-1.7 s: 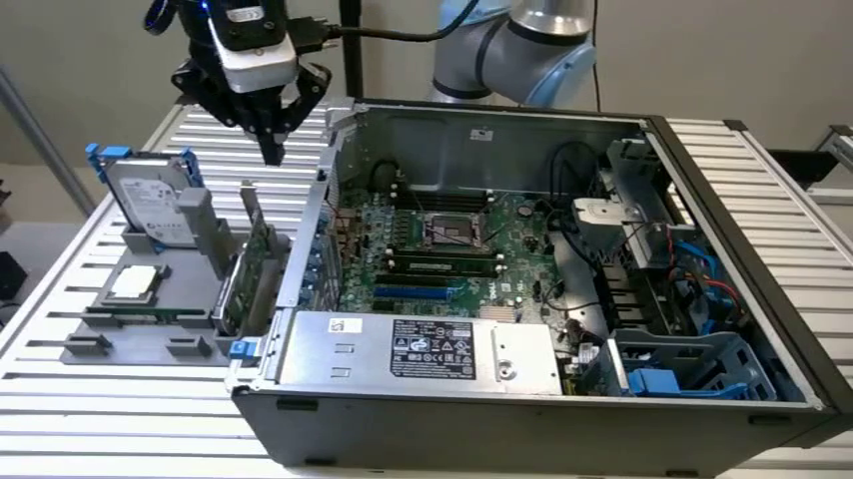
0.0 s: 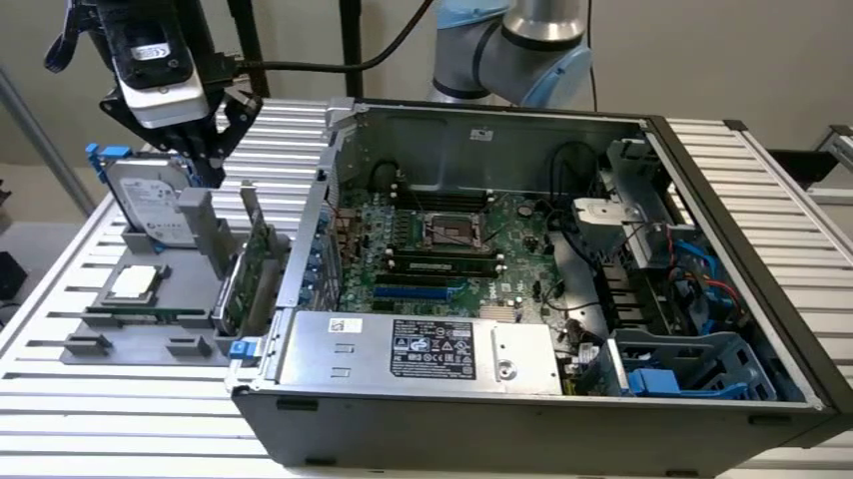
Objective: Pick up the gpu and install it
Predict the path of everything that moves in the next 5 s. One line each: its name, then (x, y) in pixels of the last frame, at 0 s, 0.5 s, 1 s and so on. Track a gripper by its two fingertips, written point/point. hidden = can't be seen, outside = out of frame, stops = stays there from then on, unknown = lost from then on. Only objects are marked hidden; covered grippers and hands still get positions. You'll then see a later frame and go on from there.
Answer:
gripper: (216, 185)/(216, 185) (211, 189)/(211, 189) (211, 189)/(211, 189) (211, 189)/(211, 189) (211, 189)/(211, 189) (211, 189)/(211, 189) (211, 192)/(211, 192) (212, 201)/(212, 201) (214, 209)/(214, 209) (215, 217)/(215, 217) (232, 223)/(200, 221)

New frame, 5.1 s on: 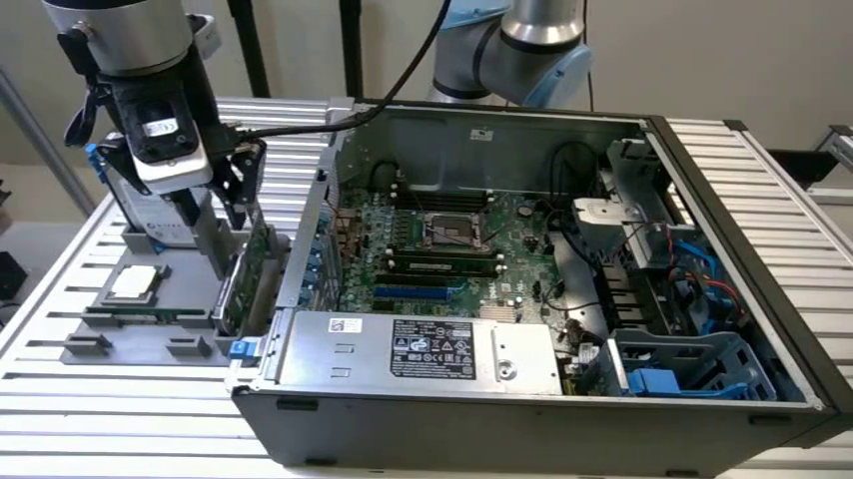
gripper: (256, 221)/(171, 215) (257, 228)/(174, 222) (259, 235)/(177, 229) (261, 241)/(180, 235) (264, 246)/(184, 240) (266, 249)/(188, 243) (267, 253)/(190, 247) (267, 257)/(191, 252) (269, 262)/(195, 258) (272, 267)/(199, 263) (273, 269)/(200, 266)

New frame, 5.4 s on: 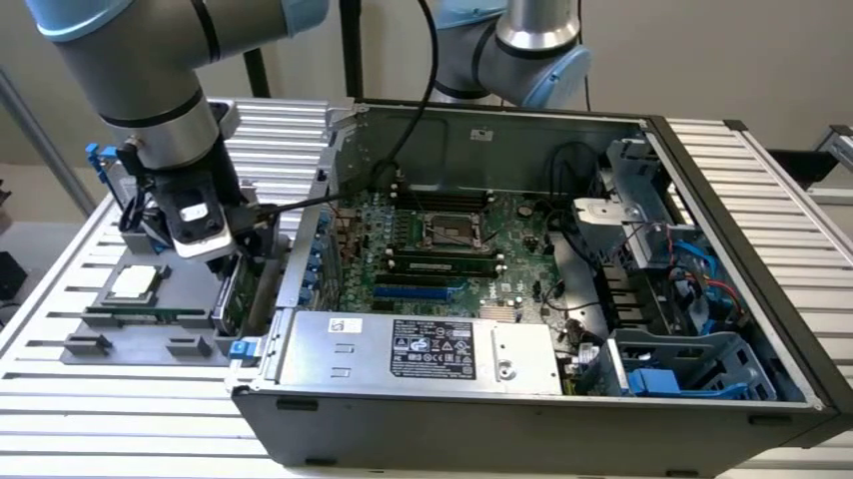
gripper: (272, 270)/(200, 266) (271, 271)/(199, 265) (271, 270)/(199, 265) (272, 269)/(200, 264) (272, 268)/(200, 263) (272, 267)/(200, 263) (272, 267)/(200, 263) (239, 272)/(239, 272) stops

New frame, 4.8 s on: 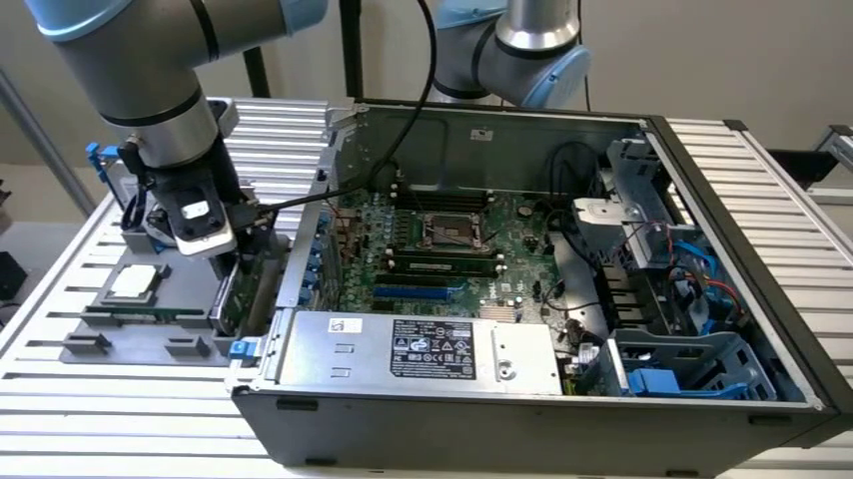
green graphics card: (240, 275) (240, 275) (240, 275) (240, 275) (239, 273) (237, 270) (234, 263) (229, 253) (225, 239) (224, 226) (231, 212)
gripper: (239, 272)/(239, 272) (239, 272)/(239, 272) (239, 271)/(239, 271) (239, 271)/(239, 271) (239, 270)/(239, 270) (237, 265)/(237, 265) (234, 258)/(234, 258) (230, 246)/(230, 246) (224, 232)/(224, 232) (221, 217)/(221, 217) (224, 201)/(224, 201)

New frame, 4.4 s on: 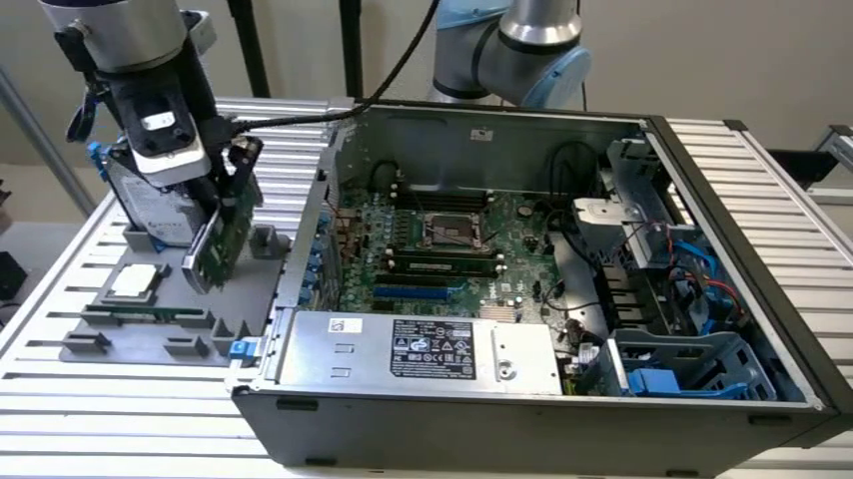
green graphics card: (223, 229) (230, 215) (237, 201) (244, 188) (261, 172) (283, 162) (310, 160) (335, 162) (357, 170) (386, 180) (411, 189)
gripper: (221, 220)/(221, 220) (223, 204)/(223, 204) (229, 188)/(229, 188) (245, 168)/(245, 168) (264, 151)/(264, 151) (285, 134)/(285, 134) (312, 134)/(312, 134) (340, 136)/(340, 136) (367, 144)/(367, 144) (394, 153)/(394, 153) (420, 162)/(420, 162)

